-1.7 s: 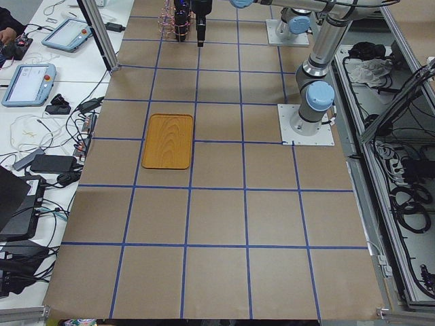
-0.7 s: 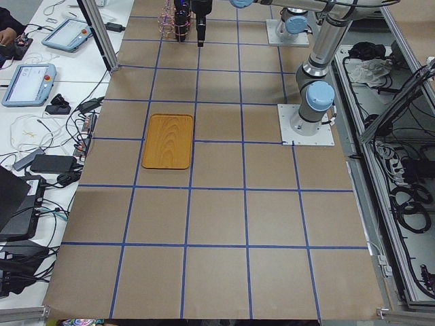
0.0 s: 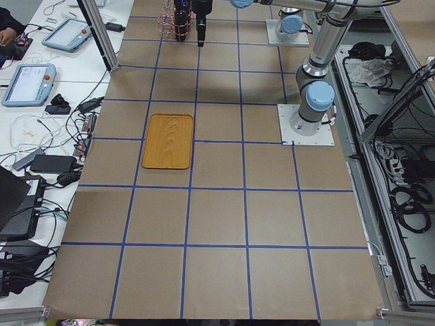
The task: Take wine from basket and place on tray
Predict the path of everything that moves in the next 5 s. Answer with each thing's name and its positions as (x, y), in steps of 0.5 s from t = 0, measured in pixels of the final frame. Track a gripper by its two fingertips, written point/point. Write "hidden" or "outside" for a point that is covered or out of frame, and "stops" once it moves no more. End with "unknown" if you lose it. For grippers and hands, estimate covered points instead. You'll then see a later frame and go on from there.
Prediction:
dark wine bottle: (182, 15) (182, 15) (182, 15) (182, 15) hidden hidden hidden hidden hidden (202, 53) (202, 56)
robot's right gripper: outside outside outside outside outside outside outside outside (203, 22)/(204, 18) (205, 38)/(206, 34) (206, 42)/(207, 38)

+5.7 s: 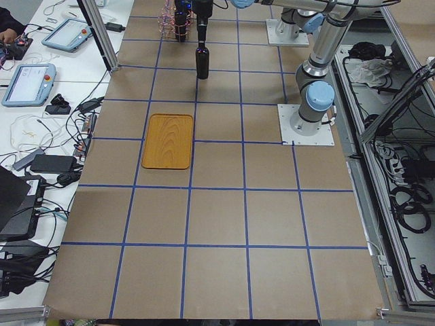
dark wine bottle: (202, 60) (202, 60) (202, 60) (202, 60) (202, 60) (195, 70) (185, 85) (175, 99) (170, 110) (167, 120) (165, 125)
robot's left gripper: (201, 47)/(201, 32) (200, 49)/(200, 34) (196, 44)/(195, 31) (200, 42)/(199, 30) (201, 45)/(201, 34) (202, 43)/(202, 39) (190, 51)/(190, 47) (175, 79)/(175, 74) (168, 99)/(169, 94) (165, 108)/(166, 103) (165, 111)/(167, 104)
robot's right gripper: (203, 42)/(205, 35) (199, 26)/(201, 16) outside outside outside outside outside outside outside stops

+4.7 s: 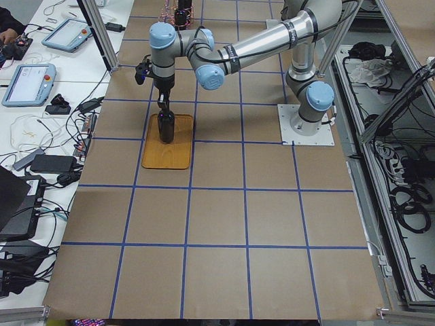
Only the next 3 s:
robot's left gripper: (165, 110)/(166, 104) (166, 112)/(169, 99) (182, 93)/(185, 76) (206, 58)/(204, 44) (205, 44)/(205, 32) (197, 41)/(198, 28) (197, 41)/(198, 28)

